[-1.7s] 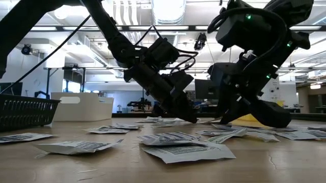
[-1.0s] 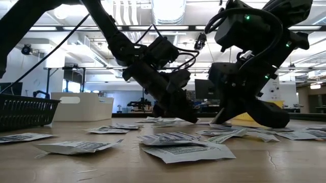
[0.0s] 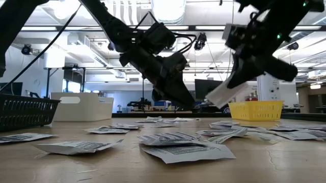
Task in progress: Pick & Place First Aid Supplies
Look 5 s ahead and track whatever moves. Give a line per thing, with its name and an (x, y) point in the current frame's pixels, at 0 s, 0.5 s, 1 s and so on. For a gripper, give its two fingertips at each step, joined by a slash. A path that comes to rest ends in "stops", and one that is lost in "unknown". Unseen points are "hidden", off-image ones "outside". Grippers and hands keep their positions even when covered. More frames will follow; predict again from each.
large white first aid packet: (225, 93) (234, 86) (243, 80) (252, 88) (256, 96) (257, 102) hidden hidden hidden hidden hidden
robot's left gripper: (189, 103)/(191, 101) (183, 101)/(184, 98) (186, 88)/(186, 86) (188, 86)/(188, 84) (188, 86)/(188, 84) (189, 85)/(189, 84) (188, 86)/(189, 84) (185, 89)/(185, 87) (167, 101)/(167, 99) (132, 91)/(132, 88) (122, 94)/(122, 92)
robot's right gripper: (229, 86)/(229, 86) (237, 62)/(237, 62) (244, 72)/(244, 72) (250, 83)/(250, 83) (256, 93)/(256, 93) (255, 97)/(256, 96) (253, 93)/(256, 90) (250, 72)/(253, 72) (249, 69)/(249, 70) (249, 75)/(250, 75) (249, 79)/(250, 79)

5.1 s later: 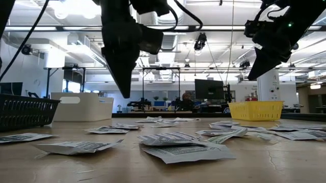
white printed sachet: (126, 127) (126, 127) (126, 127) (126, 127) (126, 127) (126, 127) (123, 126) (121, 126) (119, 119) (116, 107) (91, 86)
robot's left gripper: (126, 95)/(126, 94) (145, 86)/(147, 85) (147, 78)/(150, 77) (141, 97)/(145, 97) (138, 114)/(142, 114) (136, 122)/(140, 123) (131, 125)/(134, 127) (129, 126)/(131, 128) (128, 125)/(128, 125) (129, 103)/(129, 103) (104, 73)/(104, 73)

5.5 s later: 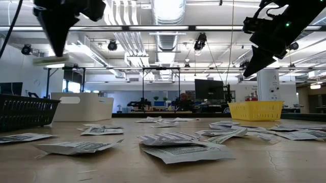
white printed sachet: (51, 60) (6, 75) hidden hidden hidden hidden hidden hidden hidden hidden hidden
robot's left gripper: (57, 55)/(57, 55) (11, 69)/(11, 69) (4, 93)/(4, 93) (5, 94)/(5, 96) (22, 86)/(21, 88) (75, 63)/(77, 63) (125, 64)/(127, 64) (147, 68)/(148, 68) (152, 85)/(154, 85) (147, 101)/(150, 101) (146, 110)/(149, 110)

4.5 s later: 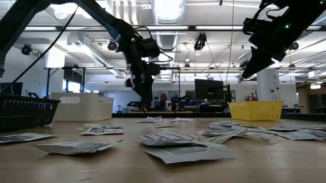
small white printed packet: (152, 119) (152, 119) (152, 119) (152, 119) (152, 118) (151, 116) (144, 104) (121, 78) (100, 78) hidden hidden
robot's left gripper: (147, 101)/(150, 101) (146, 110)/(149, 110) (148, 116)/(150, 115) (147, 118)/(148, 118) (147, 118)/(147, 118) (144, 108)/(144, 108) (139, 96)/(139, 96) (118, 69)/(118, 69) (97, 62)/(97, 62) (83, 83)/(83, 83) (94, 77)/(94, 77)

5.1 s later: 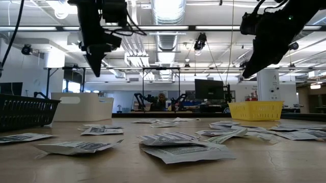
robot's left gripper: (99, 75)/(99, 75) (112, 66)/(112, 66) (131, 63)/(131, 63) (134, 70)/(134, 70) (150, 93)/(150, 93) (154, 119)/(154, 119) (153, 125)/(153, 125) (152, 126)/(152, 126) (150, 128)/(150, 128) stops
robot's right gripper: (245, 76)/(245, 77) (260, 72)/(259, 73) (256, 62)/(255, 63) (238, 67)/(235, 66) (212, 88)/(211, 87) (197, 96)/(194, 93) (192, 100)/(187, 94) (185, 102)/(180, 97) (183, 119)/(178, 114) (177, 131)/(171, 124) (176, 127)/(172, 122)

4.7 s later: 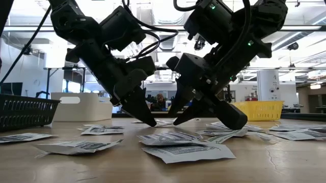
flat white packet: (164, 125) (164, 124) (164, 124) (165, 124) (170, 114) (176, 104) (186, 92) (200, 78) (197, 73) (193, 70) (186, 65)
robot's left gripper: (150, 129)/(150, 129) (149, 129)/(149, 129) (153, 127)/(153, 127) (153, 127)/(153, 127) (158, 121)/(160, 121) (143, 95)/(143, 93) (150, 78)/(151, 76) (168, 73)/(169, 71) (172, 76)/(173, 74) (176, 69)/(177, 67) (182, 59)/(183, 56)
robot's right gripper: (177, 129)/(172, 123) (181, 130)/(177, 125) (176, 128)/(173, 125) (174, 127)/(174, 127) (178, 123)/(177, 123) (184, 112)/(184, 112) (197, 81)/(197, 81) (212, 75)/(212, 75) (206, 76)/(206, 76) (202, 73)/(202, 73) (195, 67)/(195, 67)

